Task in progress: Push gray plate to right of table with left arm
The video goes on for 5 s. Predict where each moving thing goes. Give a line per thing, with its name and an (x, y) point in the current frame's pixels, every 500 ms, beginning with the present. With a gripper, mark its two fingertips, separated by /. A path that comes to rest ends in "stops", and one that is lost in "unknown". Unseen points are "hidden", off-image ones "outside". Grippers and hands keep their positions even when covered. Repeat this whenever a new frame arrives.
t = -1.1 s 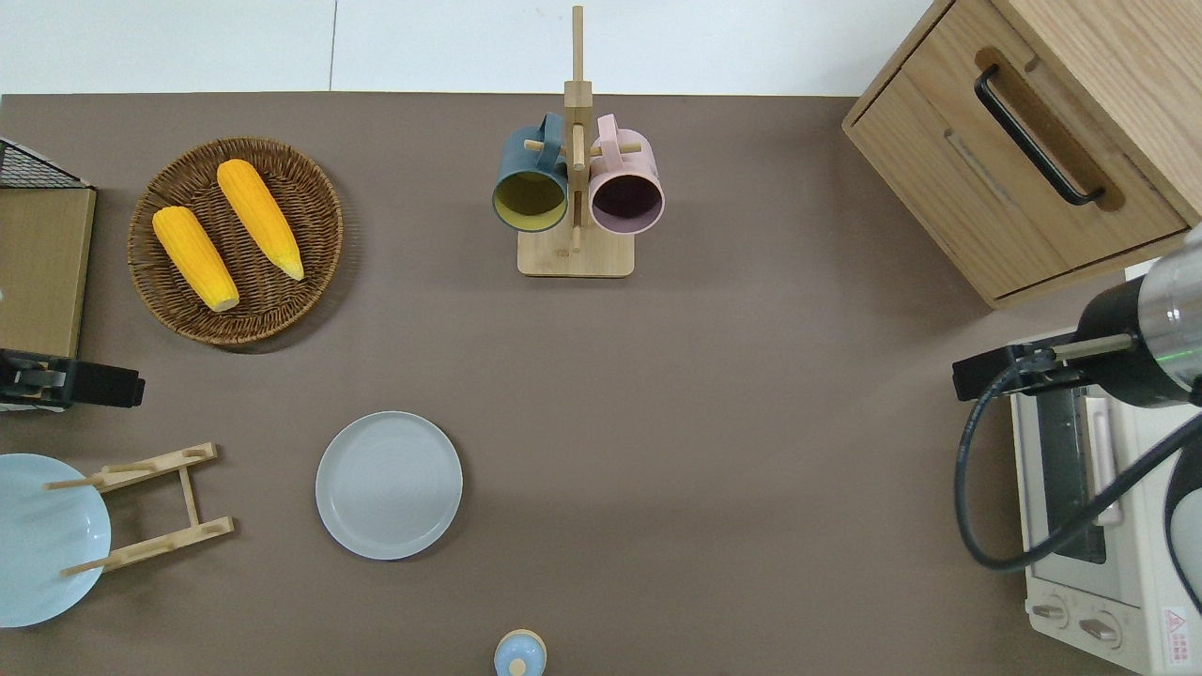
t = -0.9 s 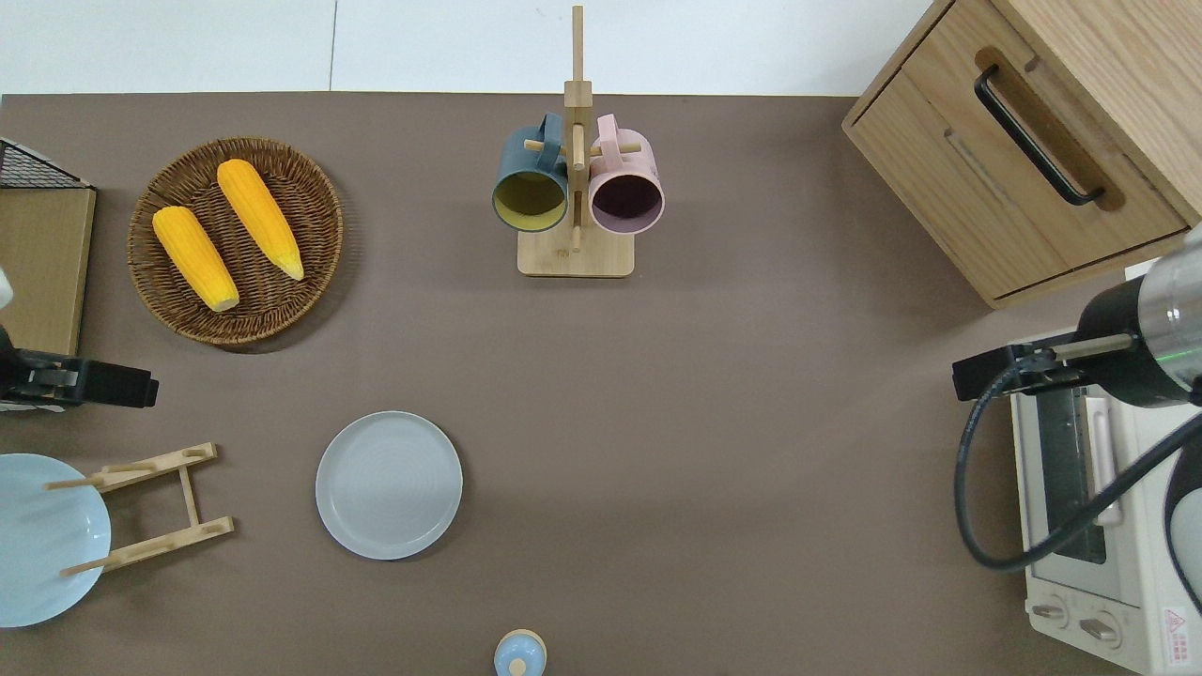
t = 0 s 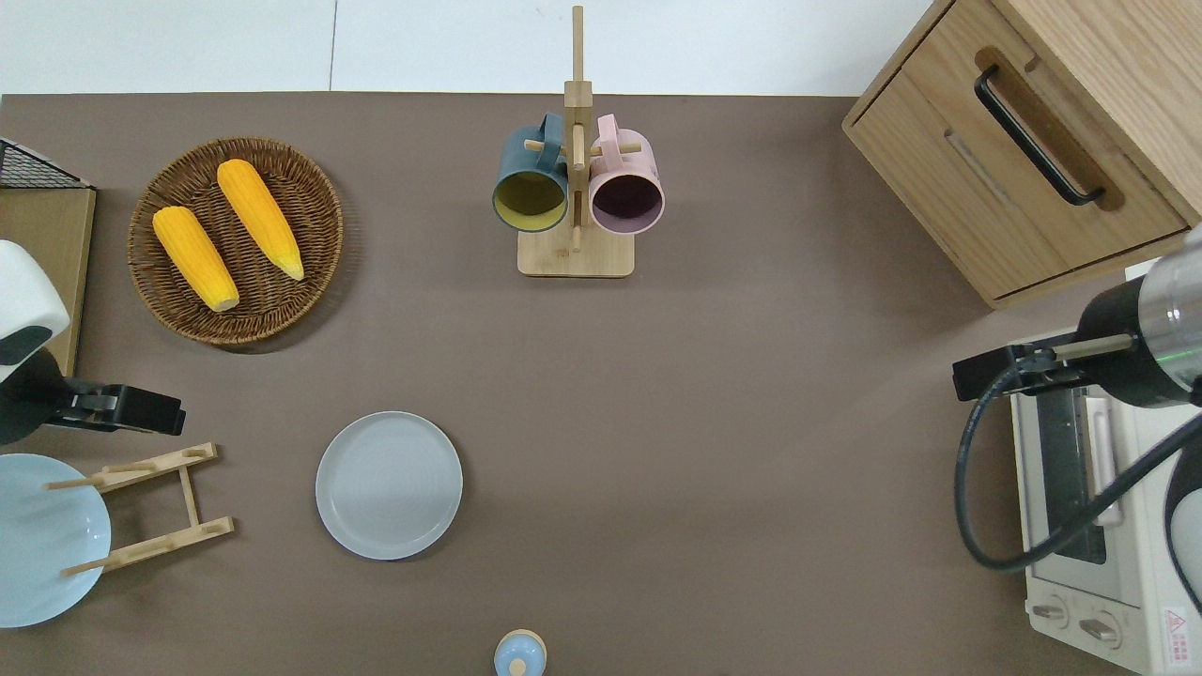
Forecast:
gray plate: (389, 484) (389, 484) (389, 484) (389, 484) (389, 484) (388, 484) (387, 484) (408, 479) (496, 471) (593, 464) (683, 460)
robot's left gripper: (179, 424)/(81, 416) (238, 443)/(153, 438) (295, 465)/(219, 463) (327, 484)/(257, 482) (347, 487)/(281, 485) (347, 483)/(293, 481) (325, 479)/(321, 479) (341, 477)/(339, 477) (429, 470)/(427, 471) (523, 469)/(520, 469) (617, 470)/(614, 470)

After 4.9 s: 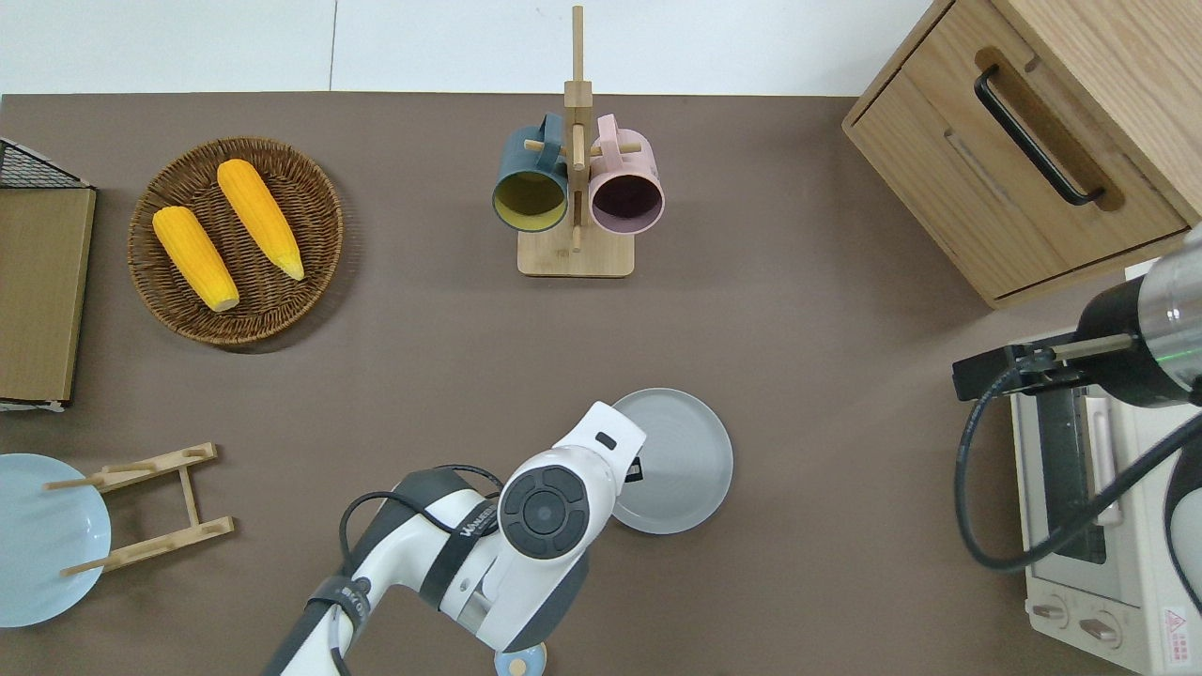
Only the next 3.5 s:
gray plate: (663, 460) (734, 458) (755, 453) stops
robot's left gripper: (593, 470)/(591, 470) (670, 470)/(668, 471) (689, 464)/(685, 465) (695, 442)/(647, 453) (645, 415)/(577, 428) (516, 405)/(441, 411) (345, 388)/(259, 387) (207, 365)/(111, 353)

